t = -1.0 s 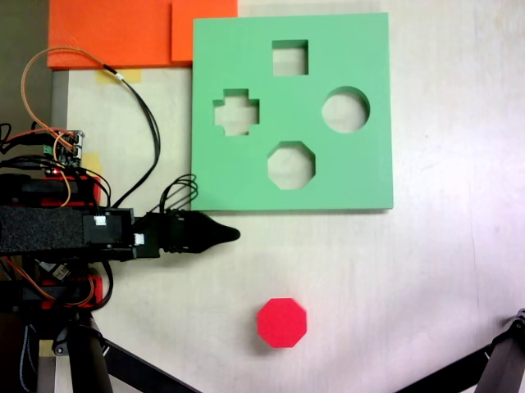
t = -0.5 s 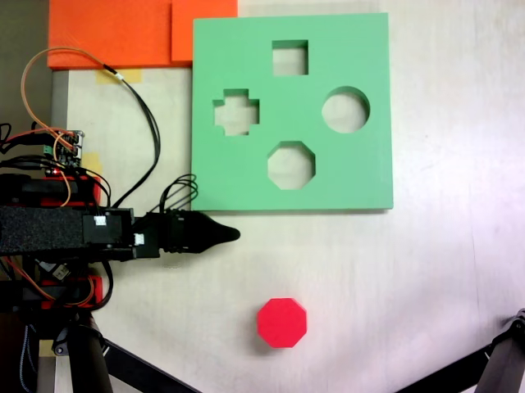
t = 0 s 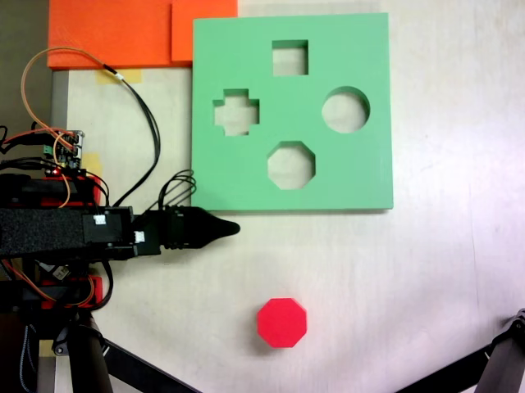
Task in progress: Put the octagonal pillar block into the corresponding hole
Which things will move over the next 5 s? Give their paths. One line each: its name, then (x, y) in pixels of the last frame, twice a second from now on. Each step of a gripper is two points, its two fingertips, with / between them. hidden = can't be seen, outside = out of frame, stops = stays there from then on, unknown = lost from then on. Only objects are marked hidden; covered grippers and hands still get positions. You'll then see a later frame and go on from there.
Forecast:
red octagonal block: (282, 323) (282, 323) (282, 323) (282, 323) (282, 323) (282, 323) (282, 323) (282, 323) (282, 318) (285, 303) (284, 223)
gripper: (228, 225)/(193, 229) (228, 250)/(193, 238) (206, 268)/(176, 244) (233, 279)/(188, 240) (283, 303)/(221, 246) (290, 333)/(235, 272) (299, 341)/(245, 281) (292, 335)/(246, 283) (277, 325)/(240, 283) (281, 316)/(241, 273) (292, 227)/(241, 199)

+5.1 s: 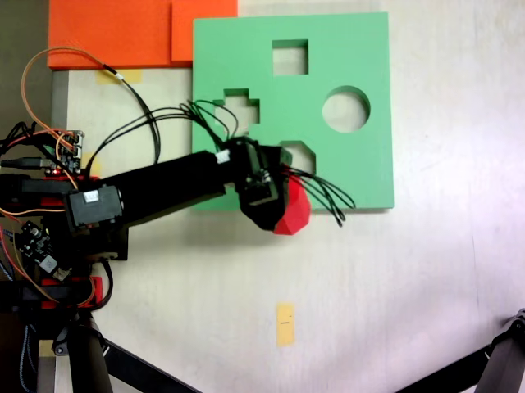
red octagonal block: (284, 203) (274, 179) (285, 163) (289, 157) (290, 155) (290, 154) (290, 154) (290, 157) (290, 160) stops
gripper: (290, 215)/(239, 188) (284, 193)/(232, 170) (299, 178)/(247, 158) (303, 169)/(252, 151) (304, 161)/(252, 145) (302, 155)/(250, 144) (315, 158)/(245, 142) (324, 164)/(243, 144) (323, 169)/(240, 147) (284, 155)/(201, 161) (291, 225)/(243, 220)

